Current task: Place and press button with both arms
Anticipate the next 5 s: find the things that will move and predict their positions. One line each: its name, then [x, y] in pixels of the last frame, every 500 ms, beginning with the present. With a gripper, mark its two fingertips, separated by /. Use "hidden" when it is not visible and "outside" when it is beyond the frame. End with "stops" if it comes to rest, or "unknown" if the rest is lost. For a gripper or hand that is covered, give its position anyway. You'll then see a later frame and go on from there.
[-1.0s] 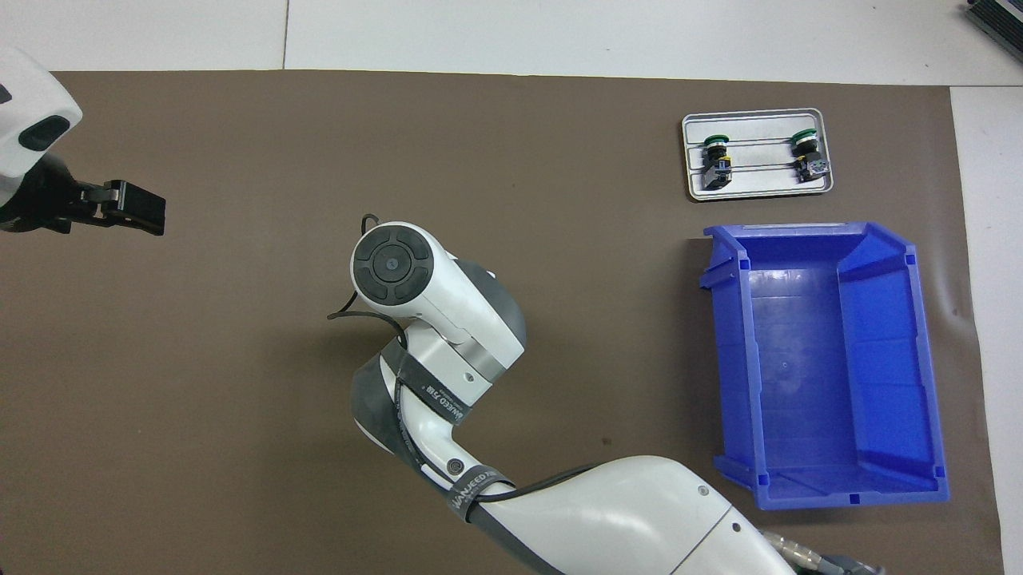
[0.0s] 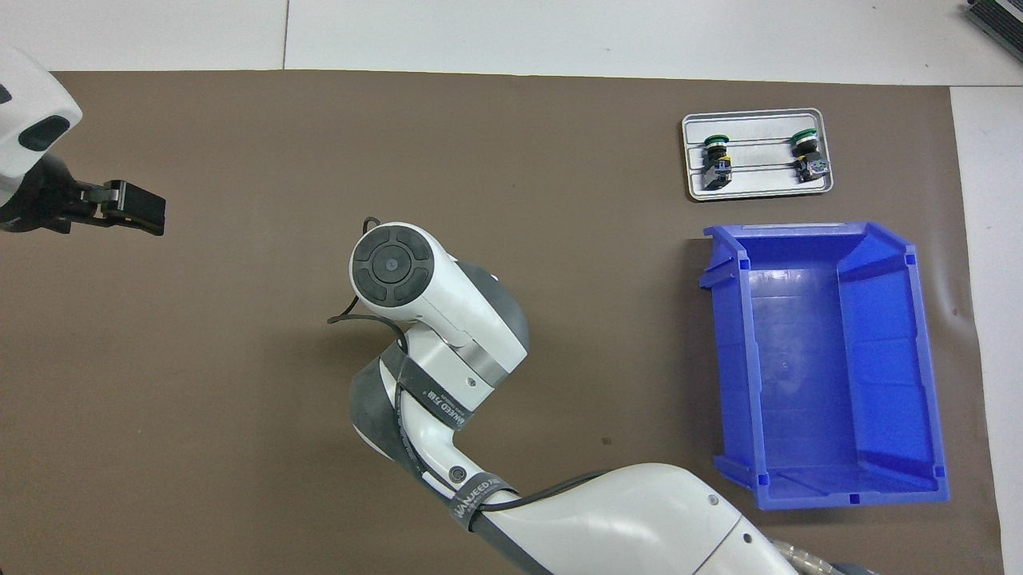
green push button: hidden hidden hidden hidden hidden hidden hidden [651, 266] [761, 270] [802, 269] [802, 272]
robot's right gripper: [449, 319]/[423, 272] [447, 319]/[422, 273] [449, 326]/[424, 282] [448, 327]/[427, 290] [440, 315]/[427, 293] [473, 295]/[457, 272] [568, 277]/[544, 258] [696, 271]/[665, 259] [787, 270]/[755, 267] [832, 266]/[804, 268] [820, 271]/[794, 273]

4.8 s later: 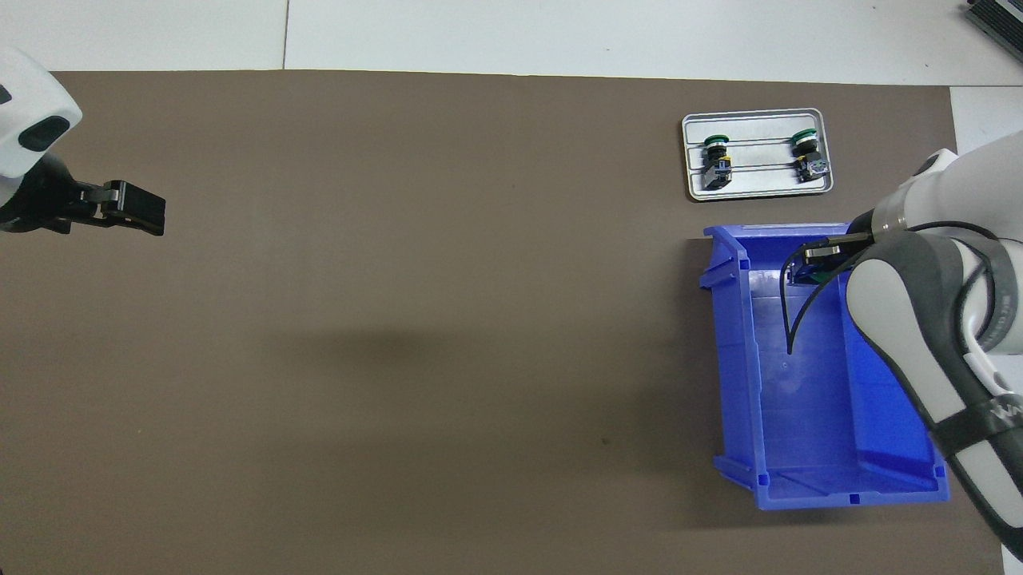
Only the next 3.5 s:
green push button: [810, 272] [790, 272] [780, 274] stops
robot's right gripper: [823, 271]/[797, 273] [811, 268]/[786, 270] [800, 268]/[776, 271] [828, 248]/[777, 254] [855, 260]/[788, 254] [902, 260]/[821, 250] [919, 253]/[832, 244] [915, 265]/[828, 256]

